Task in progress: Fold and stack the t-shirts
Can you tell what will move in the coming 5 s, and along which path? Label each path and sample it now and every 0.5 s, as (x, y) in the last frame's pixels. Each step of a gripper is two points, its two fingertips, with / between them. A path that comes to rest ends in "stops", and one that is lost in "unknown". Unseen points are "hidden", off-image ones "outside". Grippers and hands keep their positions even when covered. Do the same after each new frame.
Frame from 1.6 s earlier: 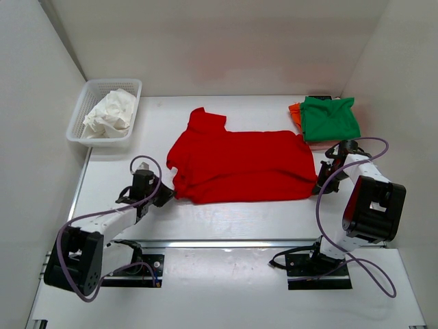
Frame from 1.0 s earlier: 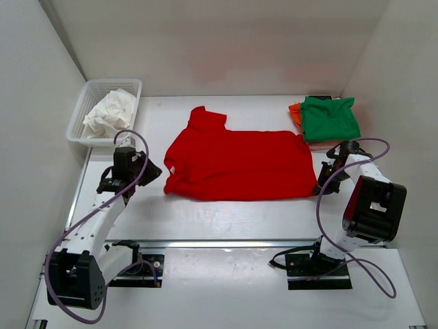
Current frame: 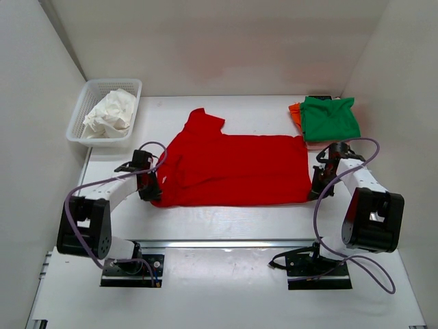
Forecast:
red t-shirt: (231, 167) (231, 168) (231, 170) (226, 180) (222, 188) stops
robot's left gripper: (158, 198)/(161, 198) (159, 192)/(162, 191) (173, 190)/(175, 189) (168, 215)/(168, 215) (162, 141)/(168, 139) (166, 131)/(177, 132) (168, 116)/(182, 119) (177, 122)/(189, 126) (175, 126)/(185, 129) (182, 131)/(182, 131) (181, 114)/(181, 114)
robot's right gripper: (310, 199)/(310, 199) (308, 196)/(315, 198) (286, 184)/(298, 187) (275, 195)/(286, 198) (277, 163)/(289, 165) (277, 155)/(288, 157) (277, 149)/(288, 151) (278, 148)/(289, 150) (281, 147)/(292, 150) (285, 143)/(294, 145) (284, 143)/(296, 145)

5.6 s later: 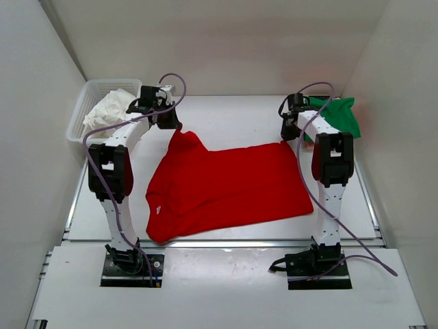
red t-shirt: (222, 187) (223, 188) (226, 194) (226, 199) (226, 201) (226, 202) (226, 202) (226, 203) (226, 202) (228, 195) (224, 174)
robot's left gripper: (181, 125)/(181, 125) (171, 132)/(171, 132) (161, 162)/(161, 162) (158, 179)/(158, 179) (165, 199)/(165, 199) (163, 210)/(163, 210) (162, 217)/(162, 217) (161, 220)/(166, 218) (172, 205)/(178, 202) (185, 179)/(189, 179) (203, 126)/(207, 125)
robot's right gripper: (285, 139)/(285, 139) (297, 132)/(297, 132) (297, 154)/(297, 154) (308, 163)/(308, 163) (307, 168)/(307, 168) (307, 173)/(307, 173) (309, 179)/(309, 179) (311, 182)/(317, 184) (288, 166)/(297, 167) (271, 199)/(280, 200) (231, 214)/(240, 214)

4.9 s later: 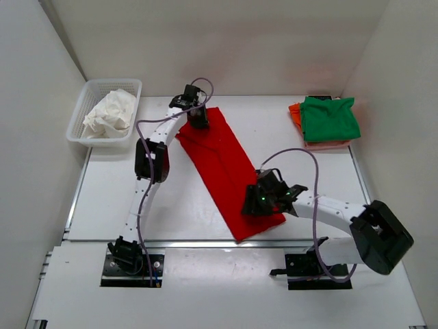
red t-shirt: (228, 174) (208, 171) (208, 170) (208, 170) (208, 171) (208, 174) (208, 164) (208, 155) stops
robot's left gripper: (205, 126)/(209, 125) (207, 116)/(211, 114) (202, 112)/(210, 108) (180, 221)/(190, 218) (183, 225)/(193, 222) (194, 234)/(194, 234) (187, 221)/(187, 221) (187, 171)/(187, 171) (179, 153)/(185, 148) (178, 198)/(187, 193) (177, 194)/(186, 187)
robot's right gripper: (242, 213)/(251, 213) (202, 222)/(210, 220) (211, 191)/(225, 183) (241, 223)/(255, 223) (227, 227)/(237, 227) (235, 236)/(235, 236) (234, 215)/(234, 215) (232, 170)/(232, 170) (225, 148)/(237, 147) (237, 181)/(252, 183) (229, 184)/(240, 186)

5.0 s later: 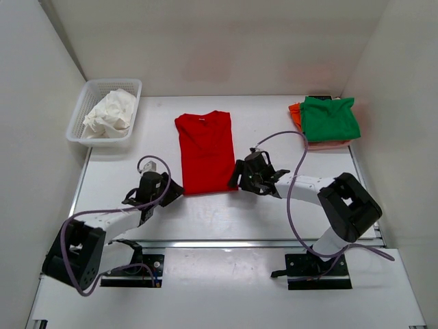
red t-shirt: (207, 153) (209, 162) (218, 187) (218, 168) (218, 158) (221, 154) (223, 151) (220, 150) (219, 148) (244, 134) (317, 99)
robot's left gripper: (176, 194)/(185, 188) (186, 197)/(186, 197) (185, 220)/(185, 220) (187, 174)/(187, 174) (188, 136)/(188, 136) (188, 129)/(194, 126) (187, 119)/(193, 114) (205, 141)/(209, 137) (204, 142)/(208, 137) (187, 141)/(189, 135) (190, 151)/(192, 146)
robot's right gripper: (229, 184)/(241, 187) (231, 200)/(231, 200) (241, 227)/(241, 227) (249, 179)/(249, 179) (247, 140)/(247, 140) (252, 132)/(255, 132) (252, 136)/(268, 141) (231, 150)/(250, 155) (228, 147)/(232, 149) (250, 117)/(251, 118) (335, 93)/(336, 93)

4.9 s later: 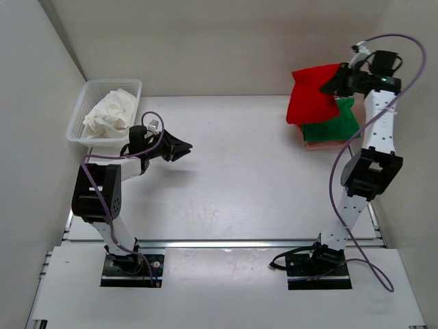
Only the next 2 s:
red t-shirt: (314, 95) (327, 115) (333, 115) stops
robot's left gripper: (190, 150)/(192, 144) (190, 152)/(192, 146) (192, 154)/(195, 148) (189, 164)/(199, 151) (168, 176)/(187, 172)
robot's right gripper: (321, 89)/(321, 90) (340, 109)/(341, 109) (339, 110)/(340, 110) (338, 99)/(363, 95) (292, 120)/(318, 118)

